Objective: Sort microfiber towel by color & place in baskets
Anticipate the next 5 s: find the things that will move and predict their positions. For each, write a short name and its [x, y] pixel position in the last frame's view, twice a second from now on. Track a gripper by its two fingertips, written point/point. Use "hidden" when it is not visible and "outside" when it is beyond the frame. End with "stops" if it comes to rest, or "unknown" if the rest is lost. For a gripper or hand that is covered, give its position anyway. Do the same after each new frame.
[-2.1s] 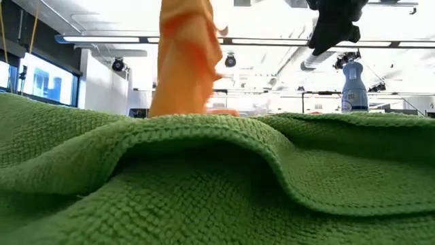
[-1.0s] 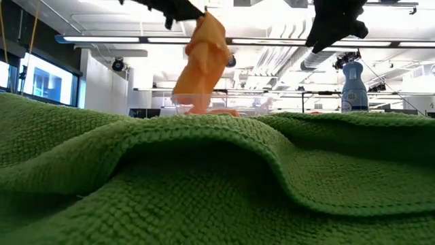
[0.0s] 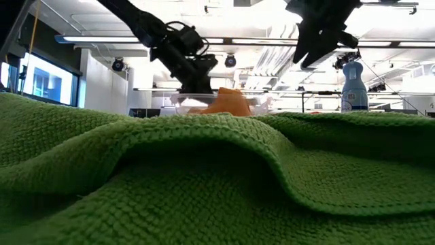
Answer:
robot's left gripper: [216, 105]/[216, 105] [222, 106]/[222, 106] [224, 101]/[228, 97] [213, 78]/[217, 74] [192, 46]/[196, 40] [155, 25]/[155, 15] [120, 19]/[116, 7] [111, 23]/[107, 11] [106, 23]/[100, 11] [101, 27]/[94, 16] [105, 25]/[100, 15]
robot's right gripper: [295, 63]/[302, 67] [294, 63]/[302, 67] [294, 63]/[302, 67] [294, 63]/[301, 67] [291, 60]/[297, 65] [259, 38]/[263, 46] [223, 94]/[230, 98] [224, 157]/[236, 157] [234, 171]/[236, 171] [224, 85]/[225, 86] [222, 28]/[222, 28]

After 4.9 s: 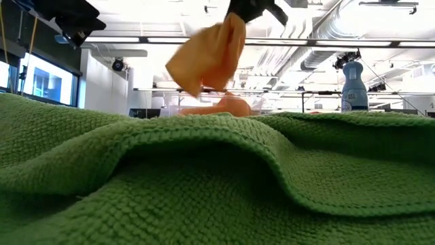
orange microfiber towel: [230, 110] [230, 110] [230, 111] [229, 114] stops
orange microfiber towel: [208, 56] [207, 64] [210, 84] [206, 106] [205, 115] [204, 116] [203, 114] stops
robot's left gripper: [105, 27]/[99, 17] [105, 22]/[101, 12] [108, 26]/[106, 18] [110, 28]/[108, 21] [110, 29]/[108, 21] [109, 28]/[107, 19] [107, 29]/[105, 20] [107, 50]/[104, 43] [83, 63]/[79, 56] [15, 64]/[7, 53] outside
robot's right gripper: [225, 33]/[225, 33] [221, 42]/[221, 42] [222, 68]/[222, 68] [215, 104]/[215, 104] [215, 136]/[215, 136] [204, 121]/[211, 124] [215, 80]/[225, 83] [235, 47]/[243, 48] [270, 42]/[271, 42] [270, 28]/[270, 28] [287, 37]/[287, 37]

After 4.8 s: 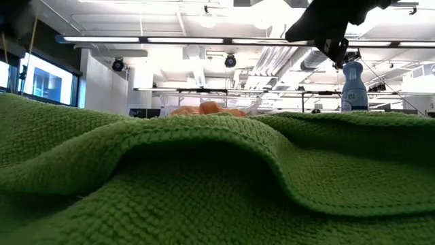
green microfiber towel: hidden hidden [12, 46] [84, 37] [177, 26] [245, 24] [235, 26] [237, 27] [245, 28] [279, 26] [312, 25]
robot's right gripper: [286, 37]/[286, 37] [289, 35]/[289, 35] [289, 34]/[289, 34] [280, 24]/[280, 24] outside outside outside outside outside outside outside

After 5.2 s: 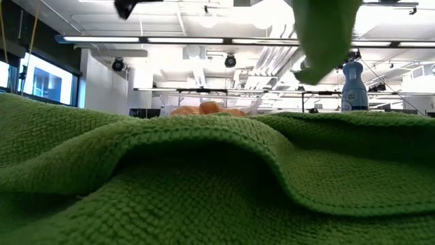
green microfiber towel: [326, 24] [407, 20] hidden hidden hidden hidden hidden hidden hidden hidden hidden
robot's left gripper: outside [145, 28]/[144, 21] [143, 43]/[143, 37] [145, 46]/[145, 41] stops

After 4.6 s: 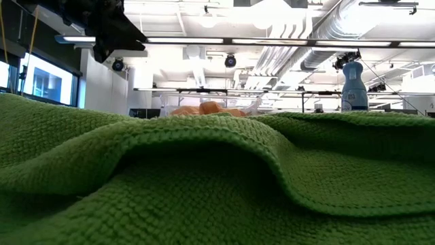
robot's left gripper: [144, 48]/[146, 41] [144, 47]/[145, 40] [144, 47]/[145, 40] [144, 47]/[145, 40] [144, 47]/[145, 40] [144, 47]/[145, 40] [144, 47]/[145, 41] [144, 45]/[144, 39] [145, 47]/[145, 41] [145, 46]/[146, 40] [119, 84]/[124, 81]
robot's right gripper: outside outside outside outside outside outside outside [285, 23]/[299, 29] [298, 84]/[300, 85] [292, 78]/[292, 78] [285, 59]/[285, 60]

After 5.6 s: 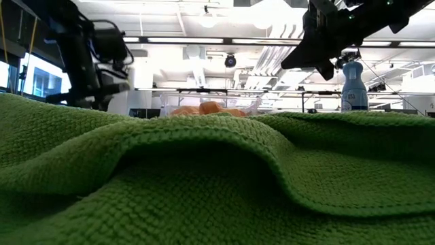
orange microfiber towel: hidden hidden hidden hidden [133, 57] [173, 58] [203, 65] [194, 91] [191, 108] [196, 111] [198, 113]
robot's left gripper: [96, 128]/[103, 127] [83, 150]/[89, 151] [102, 117]/[102, 117] [118, 26]/[118, 26] outside outside [198, 25]/[198, 25] [206, 72]/[206, 72] [214, 124]/[214, 124] [219, 140]/[220, 139] [221, 133]/[227, 130]
robot's right gripper: [281, 65]/[281, 66] [281, 64]/[282, 65] [282, 63]/[282, 64] [282, 64]/[282, 64] [282, 64]/[282, 64] [282, 64]/[282, 64] [282, 64]/[282, 64] [282, 65]/[282, 65] [285, 72]/[285, 73] stops

